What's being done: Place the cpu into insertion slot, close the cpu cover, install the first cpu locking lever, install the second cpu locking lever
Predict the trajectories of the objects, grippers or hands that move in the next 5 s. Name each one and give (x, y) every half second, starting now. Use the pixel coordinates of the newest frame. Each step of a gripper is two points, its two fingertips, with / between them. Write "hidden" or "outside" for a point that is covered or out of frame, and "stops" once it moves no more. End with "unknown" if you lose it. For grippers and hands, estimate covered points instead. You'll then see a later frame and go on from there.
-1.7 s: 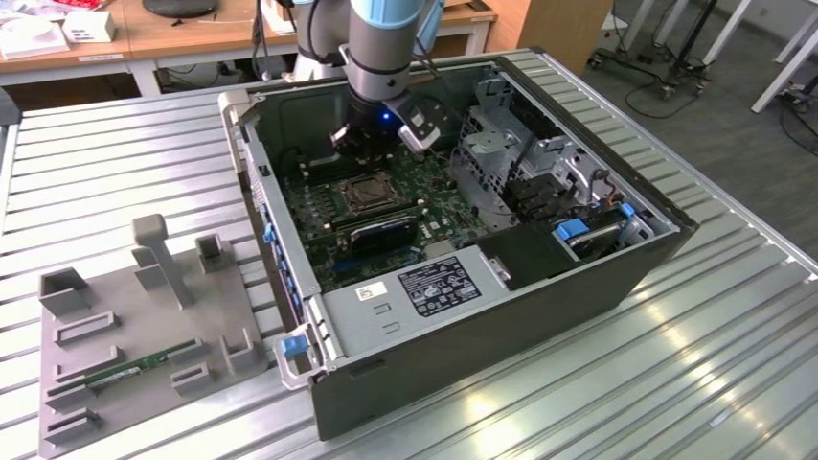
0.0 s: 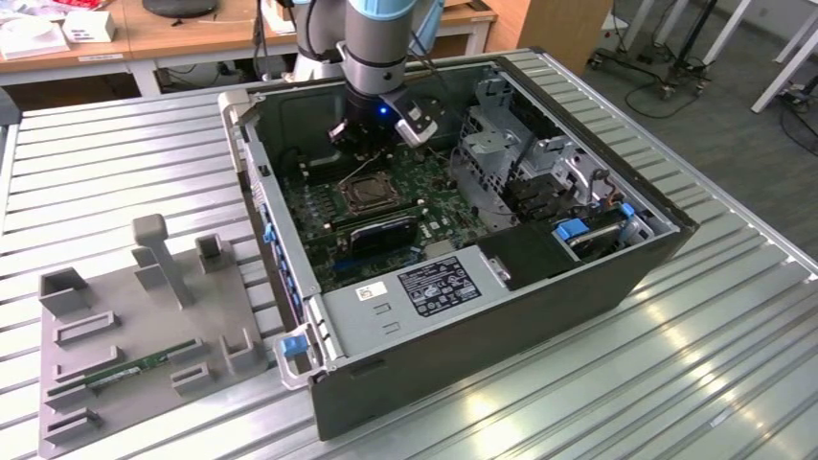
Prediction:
gripper: (367, 169)/(367, 170) (367, 168)/(367, 168) (367, 163)/(367, 163) (367, 159)/(367, 159) (367, 154)/(367, 154) (367, 148)/(366, 148) (366, 147)/(366, 147) (361, 149)/(360, 149) (360, 153)/(359, 153) stops

